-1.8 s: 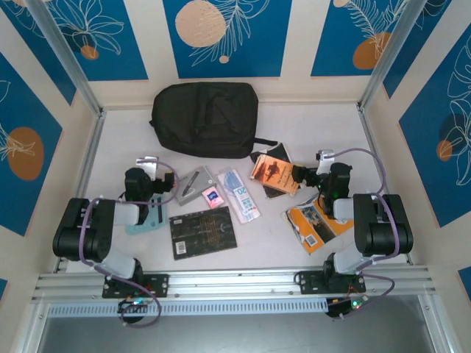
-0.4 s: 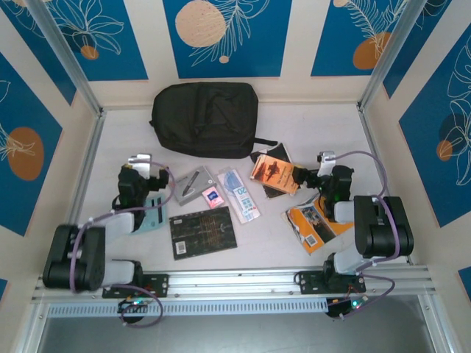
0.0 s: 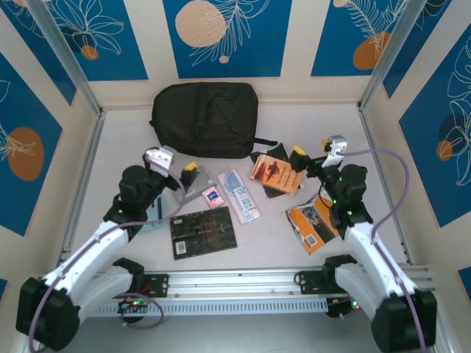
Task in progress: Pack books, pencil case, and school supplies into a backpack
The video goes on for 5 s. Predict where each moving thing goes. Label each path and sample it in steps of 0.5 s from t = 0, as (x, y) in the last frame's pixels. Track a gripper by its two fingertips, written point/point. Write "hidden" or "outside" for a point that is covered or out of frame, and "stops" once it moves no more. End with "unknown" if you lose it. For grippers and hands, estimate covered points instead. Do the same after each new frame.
black backpack: (206, 120) (206, 120) (206, 120) (206, 120) (206, 119) (206, 118) (213, 121) (220, 127) (229, 147) (231, 167) (232, 177)
robot's left gripper: (149, 149)/(178, 153) (128, 164)/(162, 163) (122, 168)/(149, 156) (148, 157)/(159, 141) (148, 154)/(155, 142) (157, 146)/(157, 144) (161, 127)/(161, 127) (170, 129)/(170, 129) (174, 140)/(174, 140) (183, 176)/(183, 176) (187, 205)/(193, 203)
robot's right gripper: (304, 141)/(331, 140) (258, 153)/(287, 143) (259, 160)/(284, 163) (245, 145)/(264, 158) (239, 128)/(253, 145) (247, 134)/(248, 135) (256, 100)/(257, 100) (269, 103)/(270, 103) (285, 126)/(288, 126) (291, 184)/(300, 187) (282, 178)/(302, 186)

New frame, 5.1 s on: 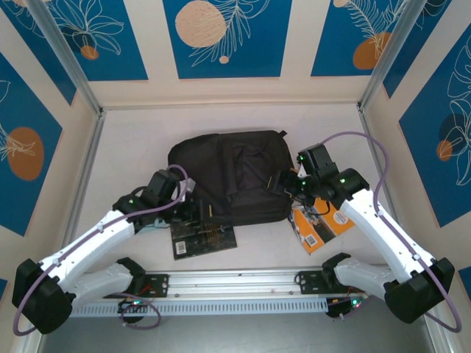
robot's left gripper: (188, 209)/(200, 204) (145, 204)/(164, 198) (158, 200)/(176, 195) (187, 191)/(202, 191) (193, 200)/(206, 200) (203, 204)/(203, 204) (197, 195)/(197, 195) (187, 191)/(187, 191) (189, 192)/(189, 192) (188, 189)/(188, 189) (185, 185)/(185, 185)
robot's right gripper: (279, 180)/(298, 189) (265, 187)/(282, 197) (261, 203)/(272, 217) (265, 206)/(272, 215) (267, 205)/(273, 214) (268, 204)/(274, 213) (271, 202)/(277, 211) (274, 201)/(280, 209) (274, 198)/(284, 212) (285, 196)/(285, 197) (296, 190)/(296, 191)

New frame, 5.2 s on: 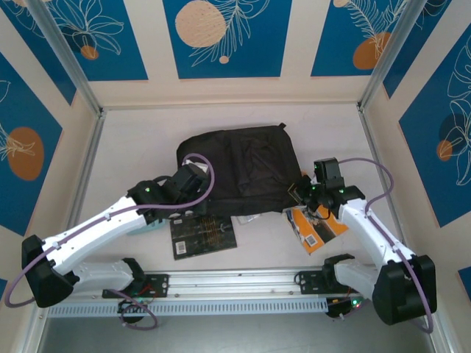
black backpack: (240, 171) (242, 171) (244, 171) (246, 172) (252, 172) (257, 171) stops
robot's left gripper: (189, 184)/(189, 184) (212, 187)/(212, 187) (218, 187)/(218, 187) (210, 188)/(210, 188) (198, 188)/(198, 188) (189, 186)/(189, 186) (196, 185)/(202, 185) (214, 184)/(231, 191) (220, 190)/(232, 197) (227, 194)/(227, 194) (214, 187)/(214, 187)
robot's right gripper: (299, 188)/(300, 189) (305, 170)/(318, 185) (272, 188)/(283, 206) (277, 193)/(277, 194) (285, 193)/(285, 193) (293, 195)/(293, 195) (290, 196)/(290, 196) (288, 196)/(288, 197) (288, 196)/(289, 197) (290, 196)/(290, 196) (292, 194)/(292, 194)

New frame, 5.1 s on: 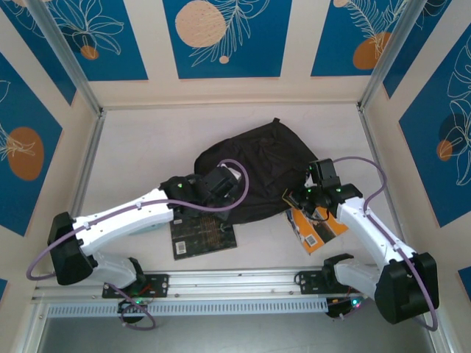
black backpack: (257, 172) (259, 170) (263, 170) (266, 171) stops
robot's left gripper: (213, 186)/(213, 186) (209, 180)/(209, 180) (231, 188)/(231, 188) (242, 192)/(242, 192) (233, 191)/(233, 191) (218, 188)/(218, 188) (209, 189)/(217, 190) (228, 189)/(245, 196) (238, 197)/(238, 197) (227, 191)/(227, 191) (216, 185)/(222, 187)
robot's right gripper: (293, 194)/(293, 194) (296, 189)/(297, 190) (304, 174)/(318, 189) (279, 193)/(289, 208) (277, 202)/(278, 202) (278, 203)/(278, 203) (279, 206)/(280, 207) (275, 205)/(275, 205) stops

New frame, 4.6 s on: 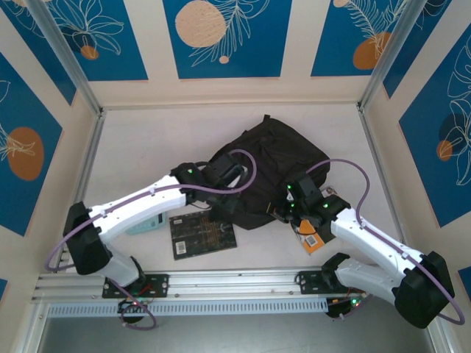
robot's left gripper: (221, 187)/(221, 187) (220, 183)/(231, 186) (229, 190)/(243, 197) (237, 197)/(237, 197) (223, 187)/(223, 187) (225, 186)/(239, 189) (223, 196)/(237, 200) (227, 199)/(238, 202) (228, 196)/(241, 200) (235, 205)/(239, 206) (235, 199)/(235, 199)

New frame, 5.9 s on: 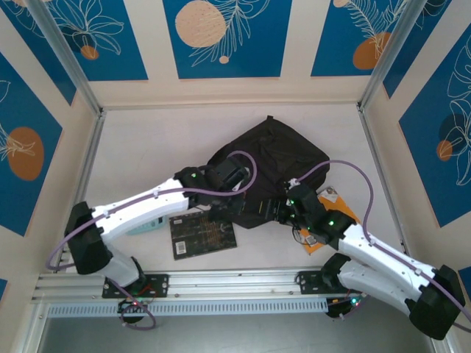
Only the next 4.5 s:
robot's left gripper: (229, 190)/(229, 190) (226, 188)/(226, 188) (223, 186)/(223, 186) (212, 190)/(212, 190) (207, 178)/(214, 178) (210, 180)/(228, 185) (217, 190)/(236, 198) (235, 208)/(235, 208) (226, 193)/(226, 193) (213, 191)/(213, 191)
robot's right gripper: (269, 199)/(284, 203) (270, 191)/(282, 199) (268, 191)/(280, 203) (275, 199)/(276, 200) (272, 201)/(273, 202) (268, 209)/(270, 210) (268, 209)/(269, 209) (272, 208)/(273, 208) (274, 204)/(275, 204) (275, 204)/(276, 204)

